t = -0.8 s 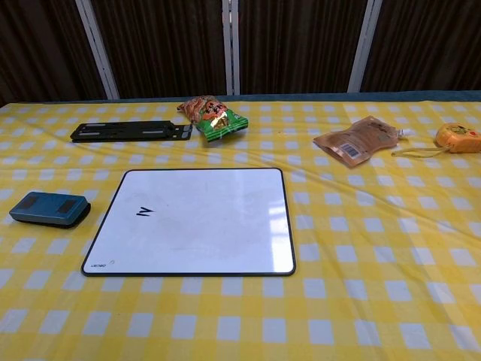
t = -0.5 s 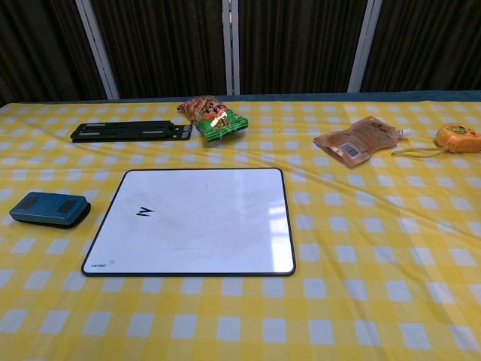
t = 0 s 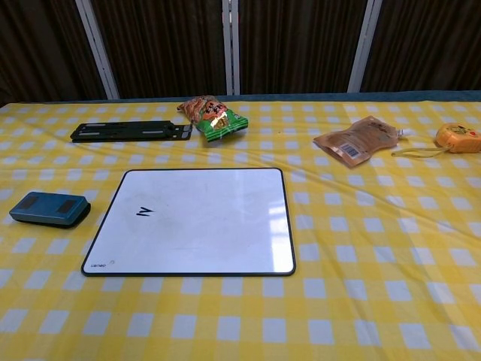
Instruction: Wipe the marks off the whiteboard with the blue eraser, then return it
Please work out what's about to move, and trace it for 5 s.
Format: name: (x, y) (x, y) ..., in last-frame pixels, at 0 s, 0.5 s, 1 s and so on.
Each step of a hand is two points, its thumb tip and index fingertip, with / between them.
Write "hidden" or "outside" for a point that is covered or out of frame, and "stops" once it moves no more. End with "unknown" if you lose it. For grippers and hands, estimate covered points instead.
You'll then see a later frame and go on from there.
blue eraser: (50, 209) (51, 209) (48, 211) (77, 187) (142, 188) (167, 211) (162, 211) (156, 207) (184, 229) (151, 204) (169, 216)
robot hand: outside (44, 220)/(78, 182) (53, 225)/(79, 196) (85, 201)/(107, 170) (151, 200)/(167, 171) (179, 223)/(193, 194) (177, 222)/(188, 195) (172, 218)/(181, 191) (200, 242)/(212, 211) (168, 214)/(176, 188) (185, 227)/(195, 199)

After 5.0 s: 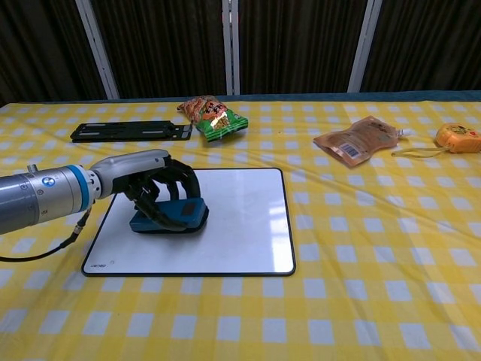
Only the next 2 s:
blue eraser: (169, 216) (159, 208) (125, 175) (87, 189) (56, 201)
robot hand: (185, 227)/(195, 199) (177, 218)/(184, 192) (142, 183)/(150, 159) (95, 197)/(119, 153) (58, 208)/(93, 148)

